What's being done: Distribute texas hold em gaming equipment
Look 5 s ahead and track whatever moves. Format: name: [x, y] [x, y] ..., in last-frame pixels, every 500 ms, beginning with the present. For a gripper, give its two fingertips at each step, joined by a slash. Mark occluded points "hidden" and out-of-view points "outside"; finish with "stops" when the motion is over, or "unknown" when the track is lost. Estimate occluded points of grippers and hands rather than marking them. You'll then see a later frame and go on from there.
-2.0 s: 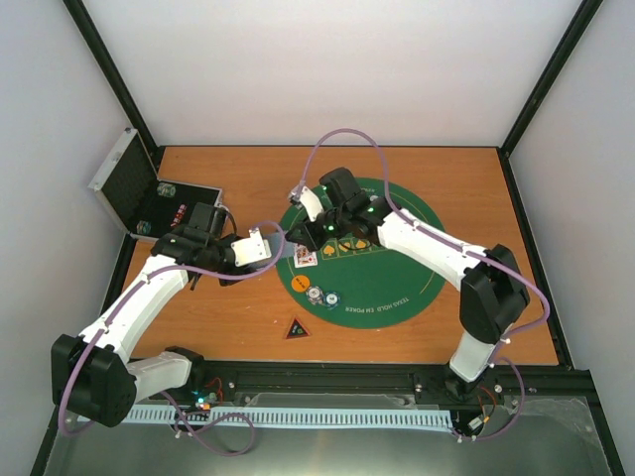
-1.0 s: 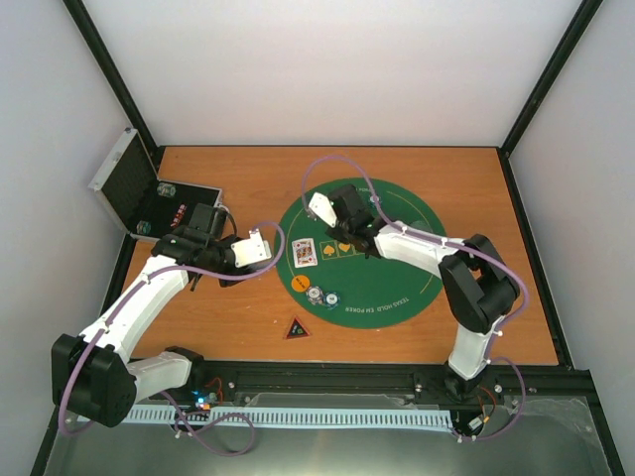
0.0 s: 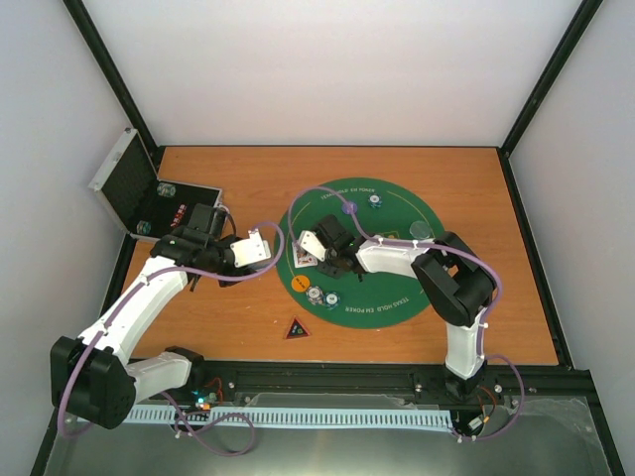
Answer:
robot's right gripper: [324, 257]/[324, 256] [324, 259]/[324, 259] [322, 261]/[324, 257] [314, 263]/[322, 243] [287, 239]/[307, 218] [263, 256]/[278, 241] [261, 259]/[277, 245] [270, 257]/[285, 245] [276, 254]/[277, 253] [284, 246]/[285, 246] [329, 211]/[330, 211]

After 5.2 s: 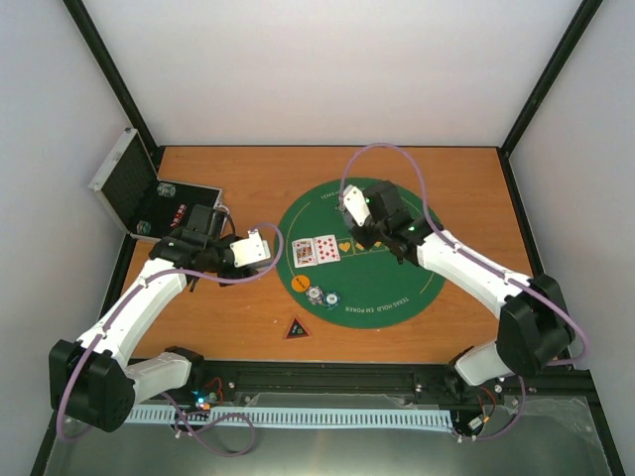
robot's right gripper: [356, 217]/[356, 217] [358, 231]/[358, 231] [353, 252]/[353, 251] [351, 254]/[351, 253] [350, 253]/[350, 252] [349, 253]/[349, 253] [349, 256]/[349, 255] [349, 256]/[349, 255] [348, 256]/[348, 255] [348, 257]/[349, 252] [344, 266]/[346, 250]

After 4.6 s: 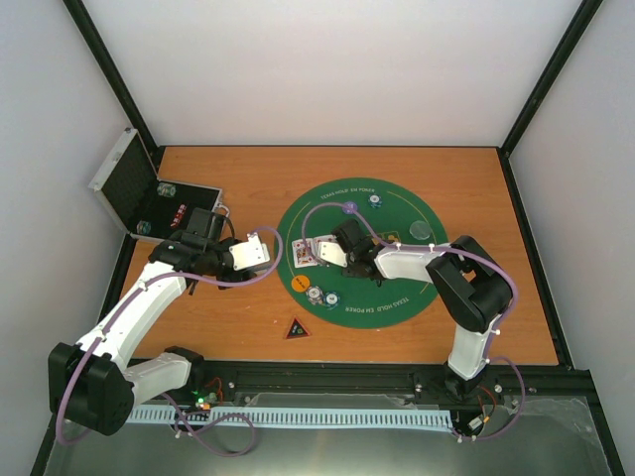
robot's right gripper: [348, 258]/[349, 251] [339, 262]/[342, 244] [304, 232]/[325, 206] [263, 252]/[279, 236] [260, 264]/[276, 249] [268, 259]/[285, 245] [272, 258]/[278, 252] [279, 252]/[279, 252] [283, 247]/[283, 247] [282, 238]/[282, 238] [281, 242]/[281, 242]

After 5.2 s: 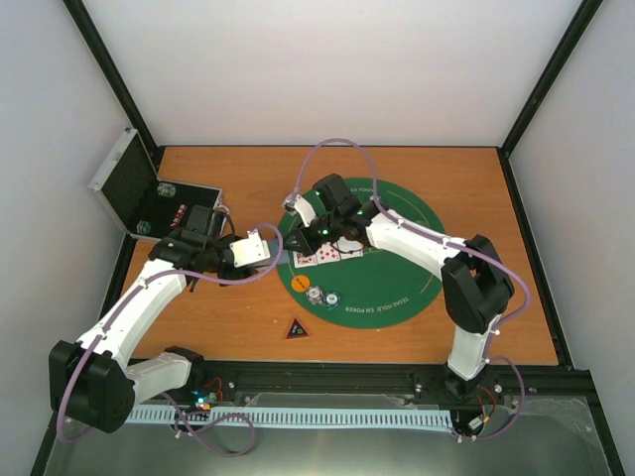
blue-backed playing card: [273, 252] [275, 255] [282, 251] [292, 243] [298, 237] [313, 236] [326, 238] [330, 239] [331, 239] stops
deck of blue-backed cards: [256, 256] [257, 261] [258, 272] [259, 286] [258, 292] stops
robot's left gripper: [252, 254]/[257, 272] [253, 255]/[257, 273] [257, 274]/[261, 290] [260, 283]/[264, 304] [262, 278]/[266, 310] [289, 288]/[285, 326] [296, 312]/[290, 348] [297, 315]/[292, 350] [296, 316]/[293, 342] [298, 318]/[295, 342] [294, 322]/[291, 346]
robot's right gripper: [280, 247]/[281, 246] [278, 250]/[279, 250] [297, 247]/[297, 247] [307, 236]/[308, 236] [310, 234]/[310, 234] [325, 230]/[325, 230] [341, 234]/[341, 234] [343, 235]/[343, 234] stops

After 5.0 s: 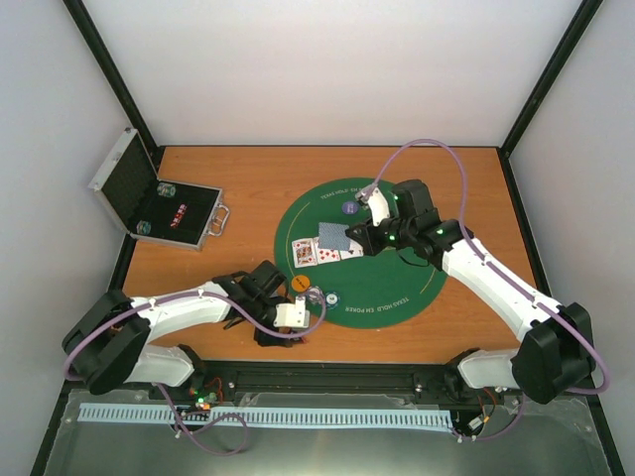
blue-backed playing card: [334, 236] [351, 226] [368, 220] [378, 219] [383, 220] [385, 221] [384, 228] [386, 233] [390, 241] stops
black and red triangular marker: [296, 333] [302, 322] [315, 281] [320, 232] [323, 209] stops
robot's left gripper: [294, 322]/[291, 345] [303, 307]/[300, 332] [311, 265]/[311, 290] [313, 220]/[318, 241] [318, 199]/[326, 216] [315, 192]/[328, 216] [290, 188]/[307, 219] [242, 247]/[262, 275] [244, 256]/[264, 282] [247, 281]/[258, 314] [253, 280]/[259, 312]
robot's right gripper: [347, 232]/[348, 232] [365, 224]/[366, 224] [382, 219]/[383, 218] [395, 217]/[396, 217] [399, 220]/[399, 220] [400, 221]/[401, 221] [399, 229]/[399, 229] [402, 235]/[402, 235] [405, 245]/[405, 245] stops

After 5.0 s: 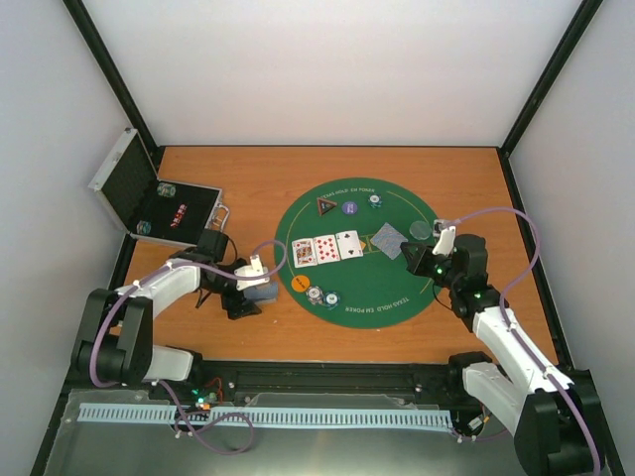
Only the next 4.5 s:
robot's left gripper: [253, 280]/[259, 312] [252, 272]/[258, 306] [255, 274]/[260, 306] [256, 277]/[260, 309] [254, 283]/[257, 307] [254, 286]/[257, 305] stops

